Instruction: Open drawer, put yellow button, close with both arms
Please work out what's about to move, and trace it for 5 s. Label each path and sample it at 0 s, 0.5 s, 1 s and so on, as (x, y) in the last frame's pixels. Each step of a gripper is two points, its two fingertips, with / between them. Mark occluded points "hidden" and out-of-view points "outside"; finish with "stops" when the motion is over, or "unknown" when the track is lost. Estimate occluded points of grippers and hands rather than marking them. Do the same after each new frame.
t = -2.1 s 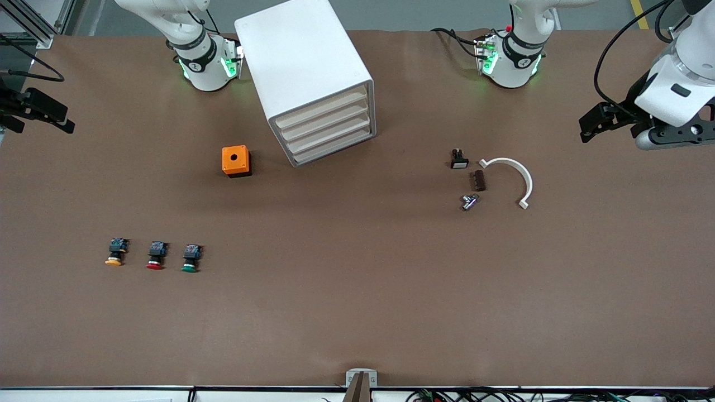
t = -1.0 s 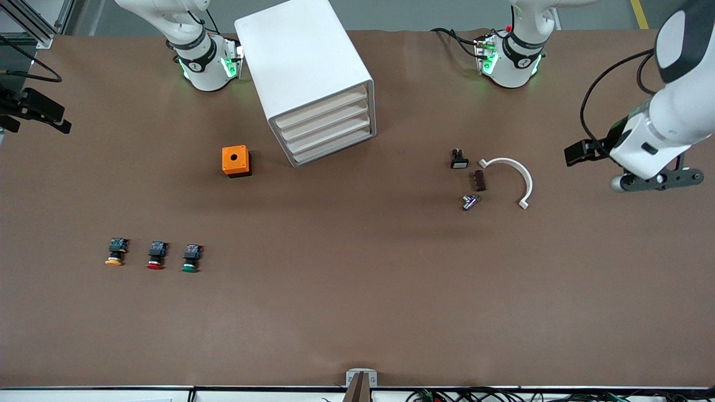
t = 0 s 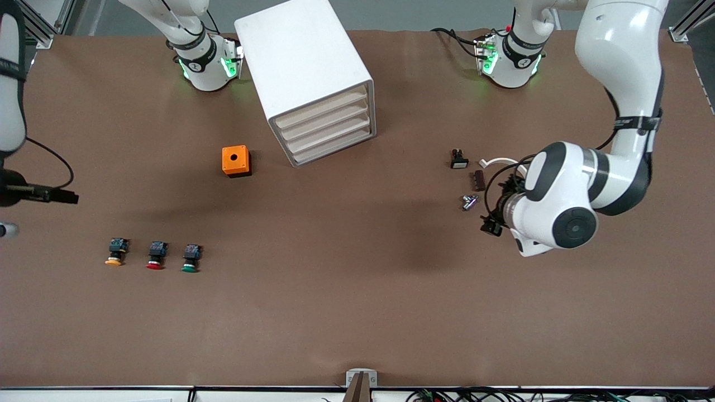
yellow push button: (116, 251) (116, 251) (116, 251) (116, 251) (116, 251) (116, 251) (115, 248) (110, 234) (111, 216) (154, 179) (239, 145)
white cabinet drawer: (306, 73) (306, 73) (306, 73) (306, 73) (306, 73) (306, 73) (308, 77) (319, 99) (328, 119) (331, 127) (331, 127)
robot's left gripper: (484, 217)/(500, 187) (430, 194)/(435, 164) (385, 172)/(385, 144) (357, 151)/(353, 127) (342, 131)/(338, 116) (334, 121)/(331, 108) (328, 111)/(326, 102) (331, 117)/(330, 113) (352, 153)/(351, 149) (362, 170)/(361, 157) (392, 201)/(391, 172)
robot's right gripper: (35, 194)/(73, 199) (58, 229)/(92, 232) (86, 242)/(117, 243) (97, 243)/(126, 245) (100, 248)/(130, 249) (108, 248)/(127, 248) (112, 246)/(125, 246) (110, 235)/(123, 235) (104, 212)/(118, 213) (147, 169)/(163, 176) (240, 128)/(253, 139)

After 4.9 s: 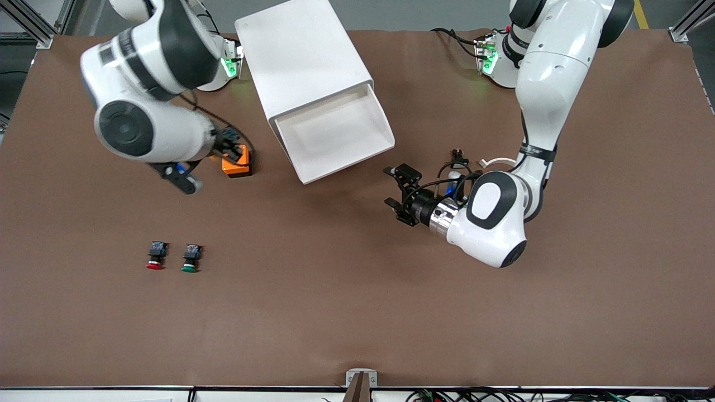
yellow push button: (230, 146) (288, 135) (319, 147) (328, 149) (331, 150) (332, 150) (332, 148) (332, 148) (332, 148) (325, 139) (312, 115)
white cabinet drawer: (331, 127) (331, 127) (331, 127) (331, 127) (331, 127) (331, 127) (331, 127) (331, 127) (330, 127) (324, 115) (310, 84)
robot's left gripper: (387, 199)/(386, 171) (418, 214)/(427, 183) (446, 225)/(469, 199) (440, 222)/(473, 208) (403, 214)/(437, 205) (395, 211)/(428, 203) (397, 211)/(430, 203) (388, 204)/(420, 197) (363, 186)/(396, 180) (340, 163)/(371, 156) (326, 134)/(356, 125)
robot's right gripper: (224, 133)/(238, 144) (291, 125)/(301, 138) (323, 141)/(331, 154) (330, 143)/(337, 156) (333, 142)/(340, 155) (332, 140)/(342, 157) (315, 119)/(333, 149) (241, 87)/(267, 119) (128, 91)/(164, 109) (46, 118)/(88, 124) (34, 129)/(79, 133)

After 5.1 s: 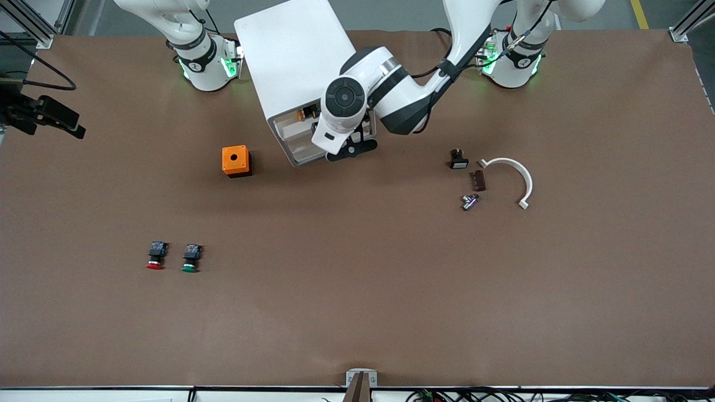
robot's left gripper: (324, 131)/(354, 122) (319, 122)/(348, 113) (335, 146)/(364, 136) (402, 204)/(433, 189) (482, 217)/(517, 202) (543, 183)/(585, 172) (568, 158)/(612, 148) (592, 134)/(636, 126) (584, 131)/(628, 124) (590, 133)/(634, 126) (593, 136)/(639, 130)
robot's right gripper: (37, 131)/(82, 134) (44, 138)/(89, 141) (32, 140)/(78, 142) (14, 137)/(62, 140) stops

